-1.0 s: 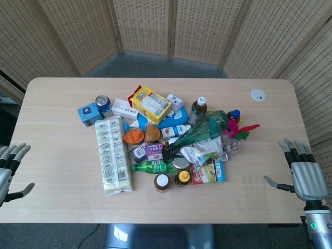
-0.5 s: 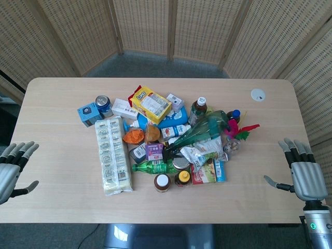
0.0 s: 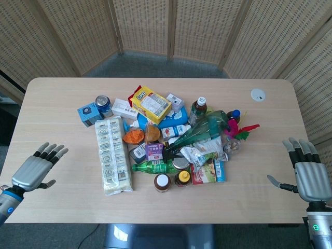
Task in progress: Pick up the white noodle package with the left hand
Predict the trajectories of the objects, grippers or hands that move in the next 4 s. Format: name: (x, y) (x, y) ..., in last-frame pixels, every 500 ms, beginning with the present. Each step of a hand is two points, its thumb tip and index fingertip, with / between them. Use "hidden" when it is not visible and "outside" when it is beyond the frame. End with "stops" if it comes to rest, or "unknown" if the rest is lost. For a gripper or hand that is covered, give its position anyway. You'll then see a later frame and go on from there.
white noodle package: (114, 156) (114, 156) (115, 155) (116, 155) (116, 155) (114, 155) (108, 152) (97, 135) (85, 112)
orange jelly cup: (134, 137) (134, 137) (134, 137) (134, 136) (134, 136) (132, 138) (128, 141) stops
left robot hand: (54, 181)/(67, 149) (86, 170)/(102, 144) (100, 166)/(120, 144) (101, 165)/(124, 143) (102, 166)/(127, 145) (106, 166)/(128, 149) (101, 164)/(118, 147) (89, 151)/(105, 126) (77, 134)/(87, 101)
right robot hand: (268, 176)/(284, 141) (281, 178)/(301, 144) (291, 180)/(314, 146) (292, 181)/(316, 147) (294, 181)/(317, 147) (299, 182)/(324, 148) (298, 181)/(324, 148) (292, 181)/(315, 147) (287, 181)/(309, 147)

